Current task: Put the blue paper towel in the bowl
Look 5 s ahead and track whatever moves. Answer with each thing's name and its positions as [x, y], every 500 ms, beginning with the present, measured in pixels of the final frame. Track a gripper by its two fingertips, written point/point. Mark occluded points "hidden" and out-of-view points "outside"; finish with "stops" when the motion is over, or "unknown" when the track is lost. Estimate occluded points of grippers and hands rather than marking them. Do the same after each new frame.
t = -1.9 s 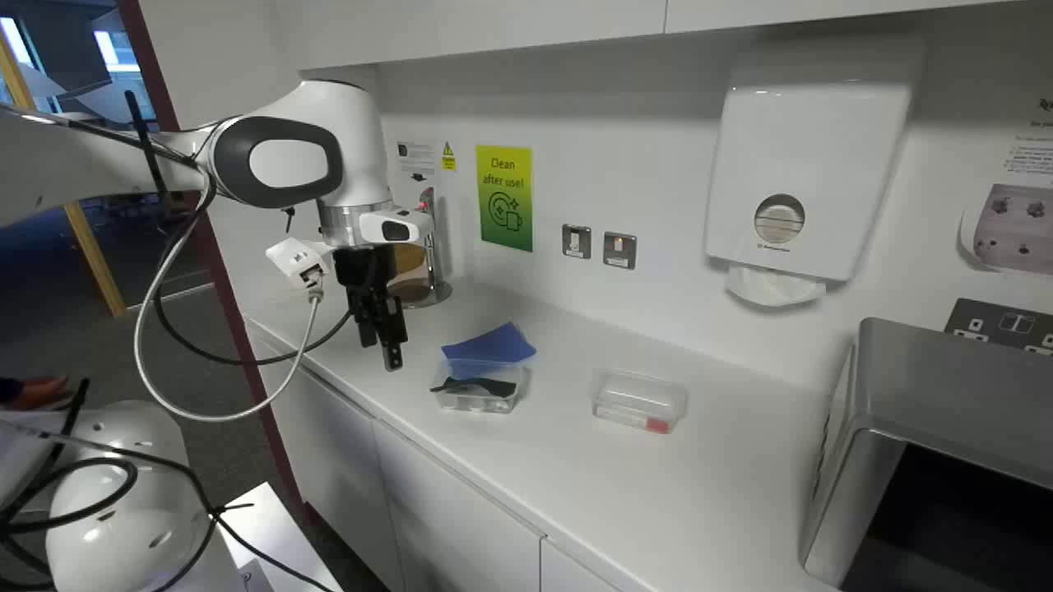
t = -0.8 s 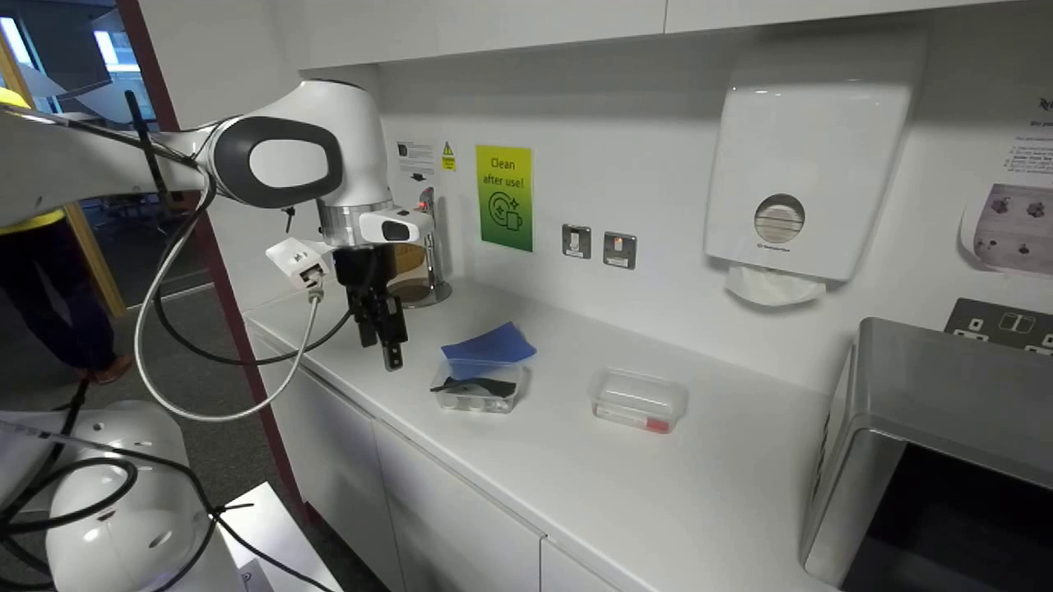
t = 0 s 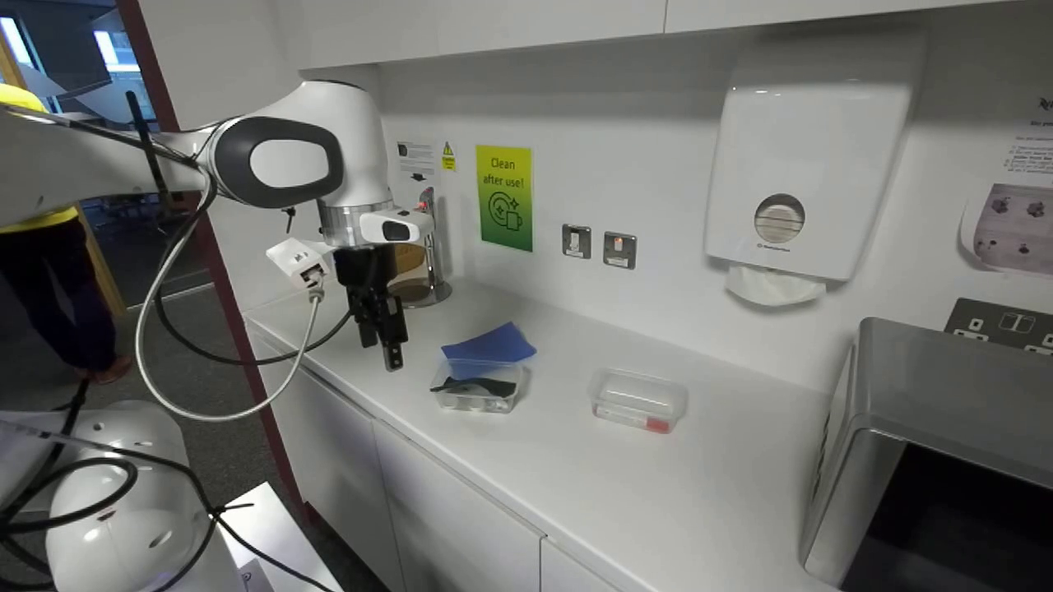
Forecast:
gripper: [398, 369]/[373, 348] [451, 372]/[428, 358] [507, 340]/[479, 335] [503, 316]/[475, 319] [504, 318]/[476, 320] [504, 318]/[476, 320] [504, 318]/[475, 320] [507, 323]/[478, 325] [510, 311]/[483, 313] [507, 311]/[482, 312] [499, 314]/[476, 315]

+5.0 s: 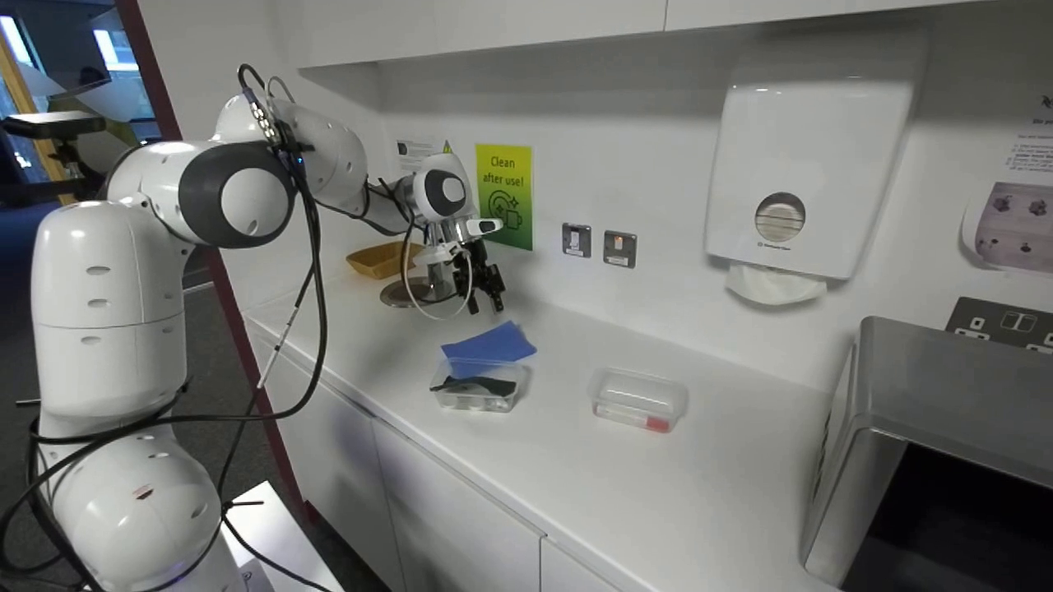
blue paper towel: [487, 350] [487, 350] [487, 350] [487, 350] [487, 350] [487, 350] [487, 350] [490, 353] [494, 350] [498, 332] [501, 310]
gripper: [499, 314]/[476, 315] [502, 318]/[479, 319] [508, 319]/[485, 316] [505, 317]/[481, 312] [504, 330]/[480, 325] [501, 340]/[477, 334] [498, 348]/[475, 341] [500, 352]/[480, 346] [495, 348]/[489, 346] [494, 318]/[493, 318] [502, 284]/[501, 284]

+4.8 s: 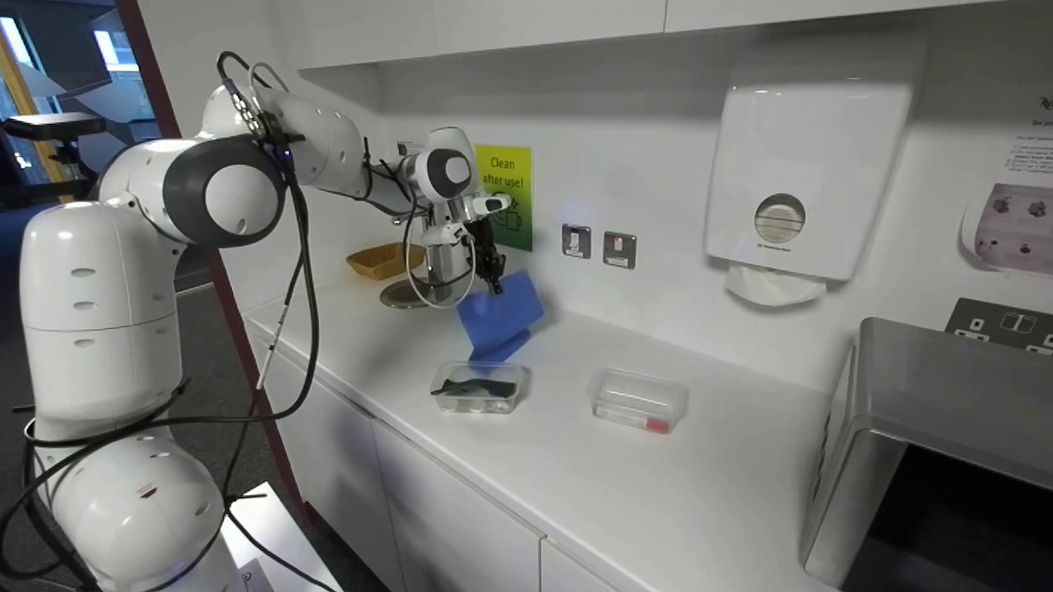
blue paper towel: [500, 317] [502, 299] [485, 288] [468, 277] [459, 292] [452, 314] [448, 334] [450, 345] [457, 355] [460, 374] [468, 376]
gripper: [498, 296]/[498, 296] [496, 267]/[496, 267] [477, 243]/[477, 243] [458, 233]/[458, 233] [452, 257]/[452, 257] [449, 279]/[449, 279] [444, 303]/[444, 303] [451, 321]/[451, 321] [459, 338]/[458, 338] [462, 360]/[462, 360] [475, 367]/[475, 367]

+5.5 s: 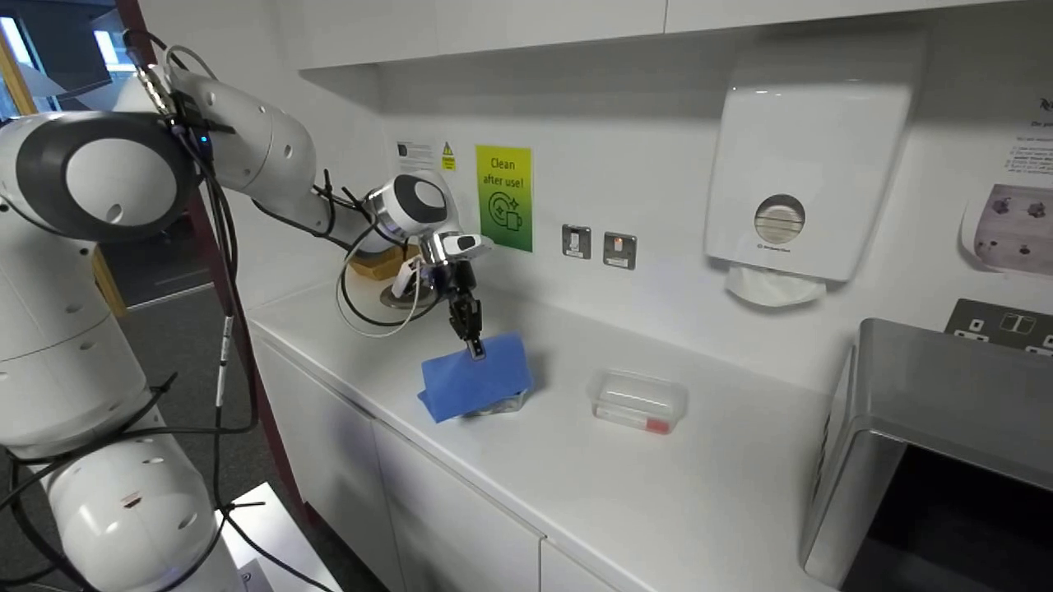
blue paper towel: [476, 377] [479, 380] [492, 377] [500, 378] [508, 381] [513, 377] [509, 345] [504, 322] [496, 324] [489, 338] [489, 346]
clear container with black cutlery: [484, 386] [485, 385] [493, 378] [497, 375] [500, 372] stops
gripper: [480, 359]/[480, 359] [481, 363]/[480, 363] [488, 367]/[487, 367] [500, 354]/[499, 355] [502, 359]/[501, 359] [509, 373]/[508, 374] [514, 335]/[513, 335] [513, 294]/[512, 294] [496, 302]/[495, 302] [489, 322]/[489, 323] [488, 333]/[487, 333]

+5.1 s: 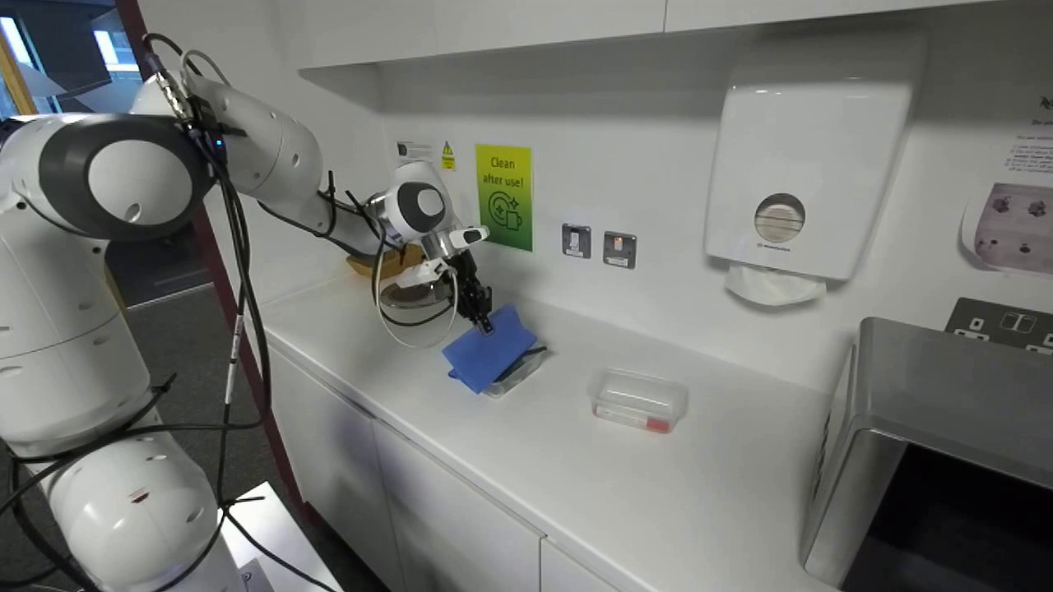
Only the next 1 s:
gripper: [489, 334]/[485, 334] [495, 330]/[476, 332] [488, 303]/[462, 307]

